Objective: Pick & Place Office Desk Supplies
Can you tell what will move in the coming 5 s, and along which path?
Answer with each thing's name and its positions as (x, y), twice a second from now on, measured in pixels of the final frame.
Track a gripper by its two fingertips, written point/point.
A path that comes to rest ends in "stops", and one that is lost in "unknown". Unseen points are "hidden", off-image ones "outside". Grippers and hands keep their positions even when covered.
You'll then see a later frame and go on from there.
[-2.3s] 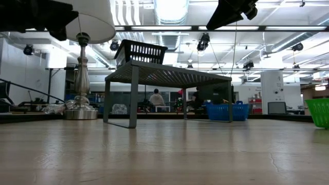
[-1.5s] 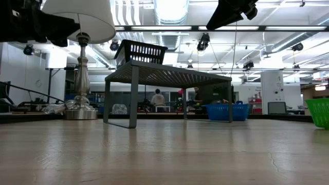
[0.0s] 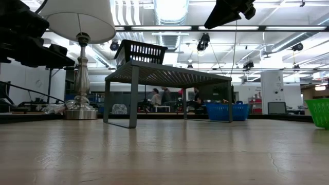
robot's right gripper: (206, 28)/(207, 28) (215, 28)/(216, 28) (244, 27)/(247, 28) (259, 57)/(265, 56) (240, 82)/(246, 83) (241, 93)/(251, 95) (242, 101)/(252, 104) (246, 107)/(256, 110) (248, 109)/(255, 111) (250, 110)/(251, 110) (249, 109)/(249, 110)

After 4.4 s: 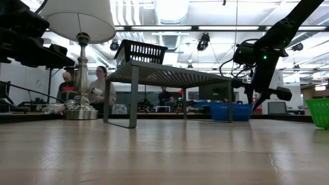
blue plastic basket: (231, 112) (230, 111) (228, 102) (225, 81) (220, 62) (211, 49) (204, 38) (205, 47) (203, 50) (197, 54) (191, 55)
robot's right gripper: (249, 110)/(252, 110) (250, 110)/(250, 110) (245, 103)/(246, 103) (241, 82)/(242, 82) (239, 69)/(239, 69) (232, 53)/(232, 53) (217, 35)/(217, 35) (206, 41)/(206, 41) (195, 44)/(195, 44) (189, 50)/(189, 50) (181, 49)/(181, 49)

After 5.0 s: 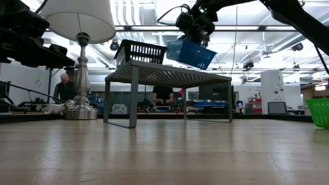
blue plastic basket: (191, 55) (184, 58) (184, 58) (184, 62) stops
robot's right gripper: (181, 49)/(181, 49) (174, 53)/(174, 53) (172, 54)/(172, 54) (169, 58)/(169, 59) (170, 64)/(169, 64) (168, 63)/(167, 63) (168, 44)/(167, 45) (174, 38)/(172, 40) (183, 35)/(181, 37) (196, 48)/(194, 50) (196, 63)/(194, 64)

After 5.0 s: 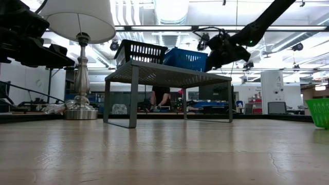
blue plastic basket: (185, 61) (185, 61) (183, 60) (180, 59) (177, 58) stops
black plastic basket: (140, 55) (140, 55) (138, 55) (135, 55) (132, 54) stops
robot's right gripper: (196, 63)/(194, 64) (191, 69)/(190, 70) (186, 69)/(184, 69) (178, 65)/(177, 66) (175, 65)/(174, 66) (178, 61)/(177, 62) (196, 47)/(196, 48) (223, 52)/(225, 53) (274, 57)/(273, 58) (304, 67)/(297, 68) (316, 84)/(305, 84)

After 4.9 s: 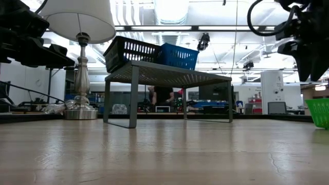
green plastic basket: (322, 113) (322, 113) (322, 113) (322, 113) (322, 113) (322, 113) (323, 113) (323, 109) (318, 101) (300, 63) (263, 51)
robot's right gripper: (315, 81)/(305, 81) (328, 96)/(315, 96) (324, 99)/(313, 99) outside outside outside outside outside outside outside (280, 42)/(280, 42)

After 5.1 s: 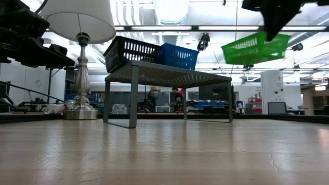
green plastic basket: (256, 49) (228, 55) (213, 62) (209, 66) stops
robot's right gripper: (270, 42)/(270, 42) (236, 50)/(236, 50) (219, 60)/(218, 60) (207, 64)/(207, 64) (207, 62)/(207, 62) (207, 61)/(207, 61) (207, 61)/(207, 61) (207, 61)/(205, 61) (207, 61)/(202, 60) (207, 58)/(202, 57) (213, 31)/(210, 32)

